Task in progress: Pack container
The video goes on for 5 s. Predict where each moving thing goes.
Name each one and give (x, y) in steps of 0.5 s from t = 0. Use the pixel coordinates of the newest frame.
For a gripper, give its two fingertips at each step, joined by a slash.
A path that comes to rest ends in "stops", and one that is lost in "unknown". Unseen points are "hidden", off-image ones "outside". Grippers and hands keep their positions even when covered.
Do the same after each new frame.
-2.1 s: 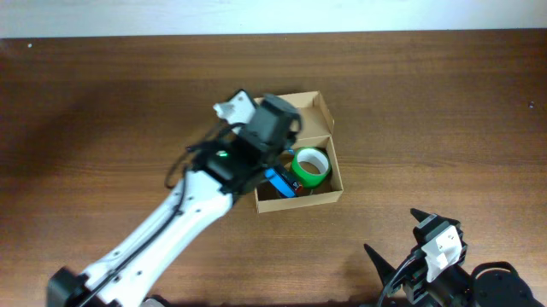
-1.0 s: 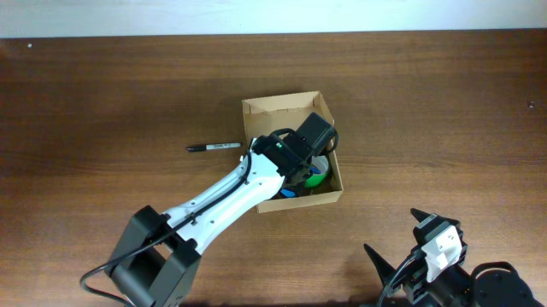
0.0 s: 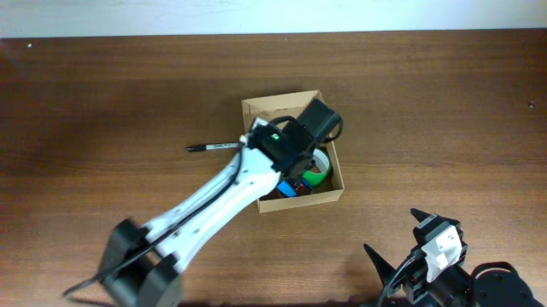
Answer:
grey marker with black cap: (214, 147) hidden (214, 147) (214, 147) (214, 147) (214, 147) (214, 151) (213, 152) (209, 142) (220, 92) (222, 91)
robot's left gripper: (296, 155)/(300, 144) (234, 170)/(248, 125) (196, 160)/(193, 116) (197, 172)/(195, 142) (207, 160)/(209, 136) (212, 164)/(213, 148) (213, 156)/(213, 155) (213, 155)/(213, 154) (207, 143)/(207, 143) (214, 134)/(215, 127) (205, 114)/(210, 90)

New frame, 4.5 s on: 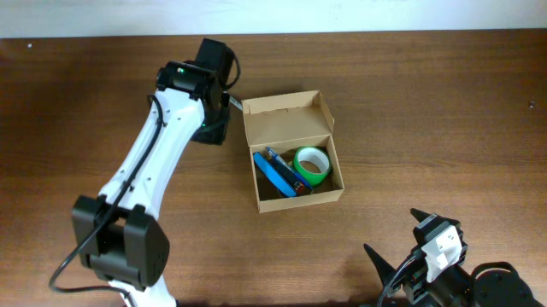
grey marker with black cap: (220, 92) (222, 91) (223, 90) (223, 90) (223, 90) (223, 91) (223, 98) (221, 103) (207, 85) hidden hidden
robot's left gripper: (214, 134)/(215, 127) (205, 114)/(210, 90) (214, 93)/(225, 69) (219, 104)/(231, 88) (225, 96)/(237, 83) (231, 98)/(239, 90) (231, 108)/(232, 107) (231, 111)/(232, 110) (201, 84)/(202, 83) (294, 115)/(295, 114) (307, 161)/(307, 160)

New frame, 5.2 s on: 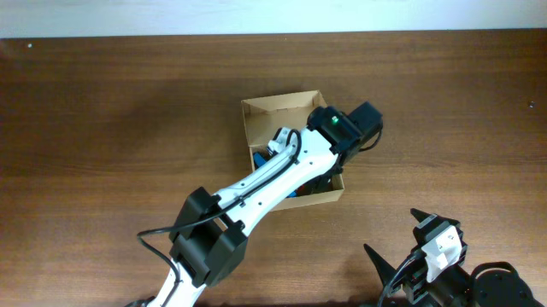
robot's left gripper: (310, 170)/(310, 169) (298, 178)/(303, 166) (284, 164)/(305, 138) (214, 131)/(263, 113) (188, 156)/(241, 143) (180, 160)/(233, 151) (172, 116)/(199, 109) (166, 100)/(166, 100) (203, 119)/(203, 119) (226, 129)/(226, 129) (245, 126)/(245, 126)
robot's right gripper: (367, 245)/(410, 212) (366, 245)/(410, 212) (366, 245)/(410, 212) (366, 245)/(410, 212) (366, 245)/(410, 212) (378, 197)/(432, 180) (382, 87)/(426, 81) (401, 95)/(401, 95) (365, 116)/(365, 116) (346, 116)/(346, 116) (332, 122)/(332, 122)

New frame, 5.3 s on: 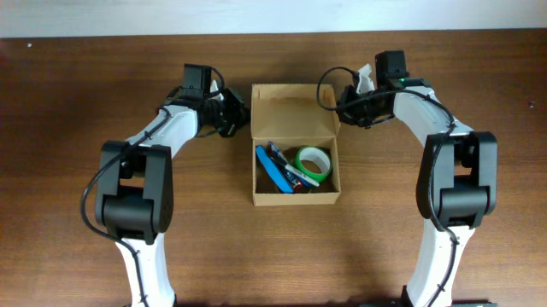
cardboard box with hinged lid: (296, 145) (294, 143) (293, 146) (294, 156) (295, 166) (295, 169) stops
robot's left gripper: (257, 116)/(257, 116) (258, 98)/(258, 98) (260, 95)/(260, 95) (261, 115)/(261, 115) (237, 108)/(237, 108) (226, 107)/(226, 107) (221, 98)/(222, 98) (176, 80)/(229, 77) (139, 124)/(200, 125) (108, 204)/(171, 210) (146, 227)/(197, 241)
robot's right gripper: (327, 114)/(327, 114) (327, 102)/(327, 102) (330, 103)/(330, 103) (306, 141)/(306, 141) (292, 161)/(292, 161) (296, 171)/(296, 171) (299, 169)/(299, 169) (274, 140)/(315, 118) (340, 158)/(388, 130) (391, 206)/(446, 171) (378, 235)/(425, 207)

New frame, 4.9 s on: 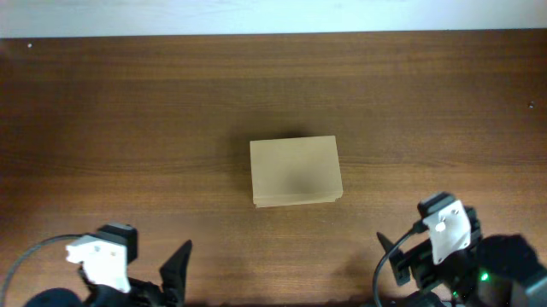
robot's left gripper: (135, 226)/(190, 238) (159, 208)/(209, 226) (143, 202)/(196, 216) (117, 202)/(175, 206) (117, 220)/(168, 215) (137, 229)/(183, 226) (143, 232)/(187, 230) stops
robot's right gripper: (379, 235)/(427, 206) (385, 233)/(435, 205) (385, 233)/(435, 206) (385, 233)/(435, 206) (385, 233)/(435, 206) (385, 233)/(435, 206) (385, 233)/(435, 206) (385, 233)/(435, 206) (381, 220)/(429, 204) (382, 217)/(425, 216) (375, 225)/(416, 225)

